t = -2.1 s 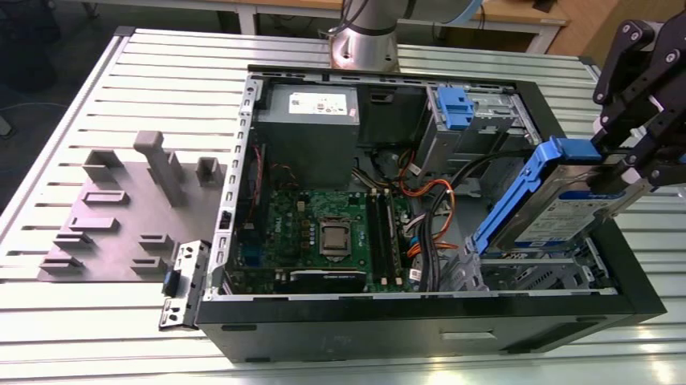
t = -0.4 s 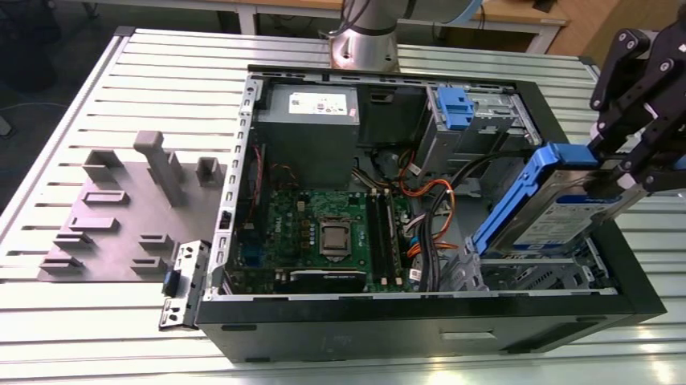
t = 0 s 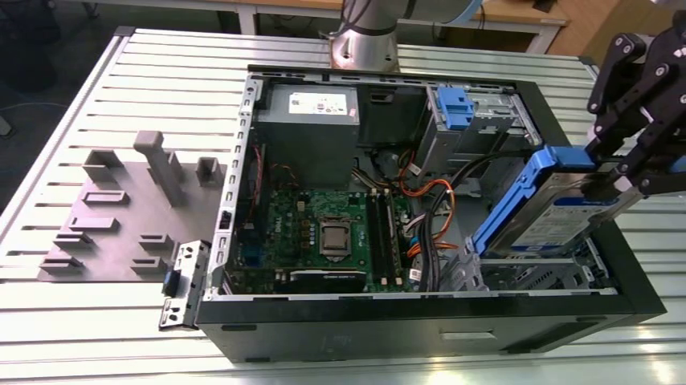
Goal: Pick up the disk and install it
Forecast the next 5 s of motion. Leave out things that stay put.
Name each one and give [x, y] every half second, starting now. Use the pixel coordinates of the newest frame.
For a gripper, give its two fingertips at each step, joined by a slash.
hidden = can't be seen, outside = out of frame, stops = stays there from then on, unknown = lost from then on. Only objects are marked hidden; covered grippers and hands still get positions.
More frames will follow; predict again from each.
hard disk in blue caddy: [557, 207] [553, 211] [549, 215] [544, 219] [540, 223] [536, 227] [532, 231] [529, 235] [525, 239] [521, 243] [517, 247]
black robot gripper: [588, 194]/[579, 174] [583, 199]/[573, 180] [577, 204]/[568, 185] [571, 210]/[563, 190] [566, 215]/[557, 196] [560, 220]/[552, 201] [554, 226]/[547, 206] [549, 231]/[541, 212] [544, 236]/[536, 217] [539, 240]/[531, 221] [534, 245]/[527, 225]

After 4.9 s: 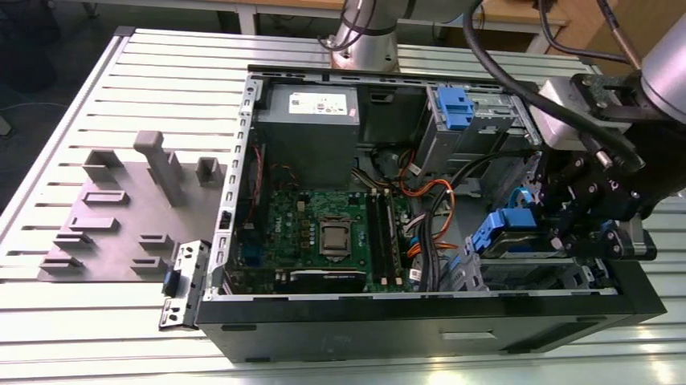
hard disk in blue caddy: [518, 246] [515, 249] [513, 250] [505, 258] [499, 264] stops

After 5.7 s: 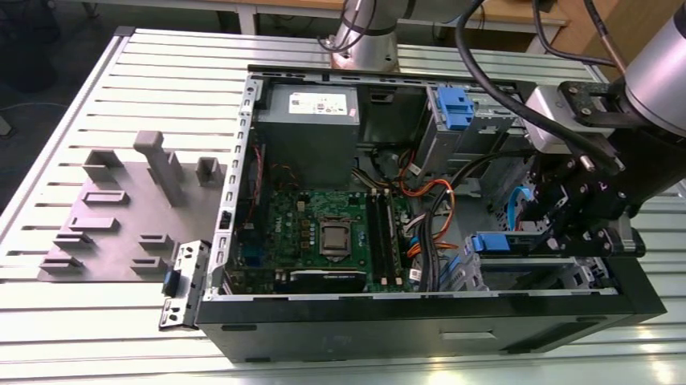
black robot gripper: [533, 248]/[521, 215] [537, 245]/[524, 211] [540, 241]/[527, 208] [541, 238]/[528, 206] [541, 236]/[528, 204] [541, 233]/[528, 201] stops

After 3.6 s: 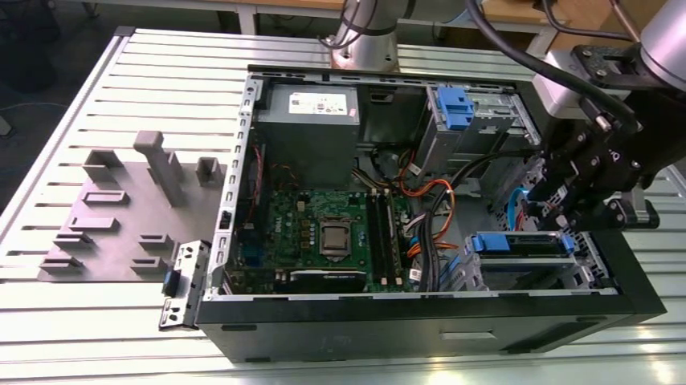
black robot gripper: [540, 228]/[528, 196] [540, 229]/[528, 198] [540, 230]/[528, 199] [540, 231]/[528, 201] [538, 229]/[529, 205] [535, 226]/[529, 210] [532, 223]/[529, 215] stops

